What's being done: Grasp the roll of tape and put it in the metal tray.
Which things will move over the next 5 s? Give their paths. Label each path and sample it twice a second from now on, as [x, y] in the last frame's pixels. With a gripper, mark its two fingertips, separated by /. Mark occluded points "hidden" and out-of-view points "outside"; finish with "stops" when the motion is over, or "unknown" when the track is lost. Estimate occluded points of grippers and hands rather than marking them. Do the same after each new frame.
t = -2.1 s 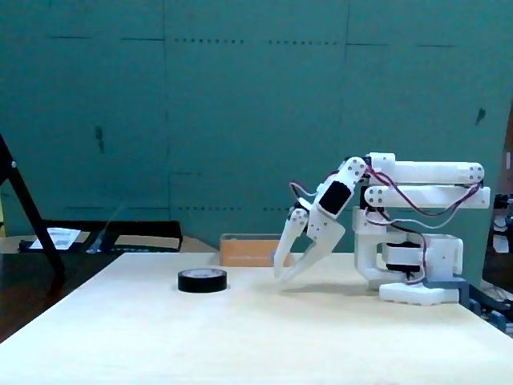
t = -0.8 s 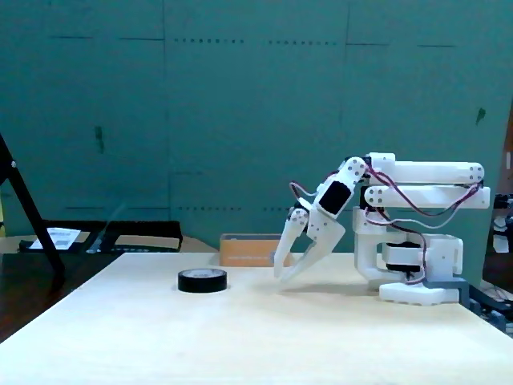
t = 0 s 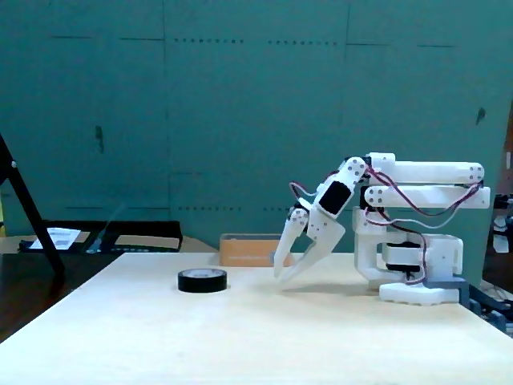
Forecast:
white robot gripper: [277, 277]/[281, 282] [277, 277]/[281, 282] [277, 277]/[281, 282] [275, 259]/[280, 264] [273, 241]/[278, 246] [268, 214]/[273, 220] [252, 155]/[255, 162] [228, 234]/[236, 237] [215, 240]/[229, 244] [209, 255]/[229, 259] [204, 271]/[229, 274]

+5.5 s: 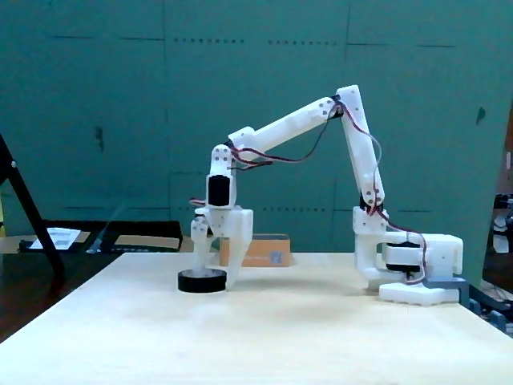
black tape roll: [202, 281] [203, 281] [206, 251] [252, 175] [252, 202] [251, 227] [254, 237] [253, 242] stops
white robot gripper: [199, 286]/[228, 289] [213, 287]/[226, 290] [219, 259]/[229, 261] [260, 185]/[266, 189] [260, 211]/[266, 213] [258, 227]/[265, 230] [247, 208]/[256, 212] [218, 149]/[227, 157] [192, 87]/[200, 101] outside [324, 74]/[324, 82]

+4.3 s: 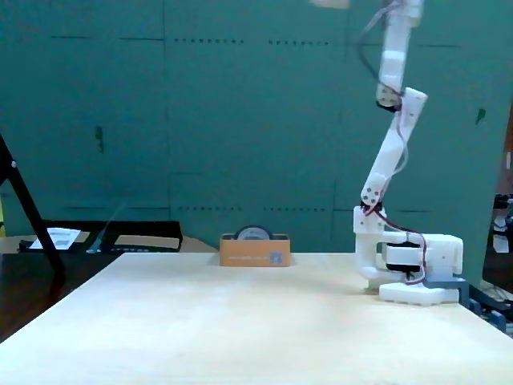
white robot gripper: outside outside [301, 128]/[303, 135] [273, 234]/[277, 239] [280, 272]/[285, 277] [277, 274]/[282, 280] stops

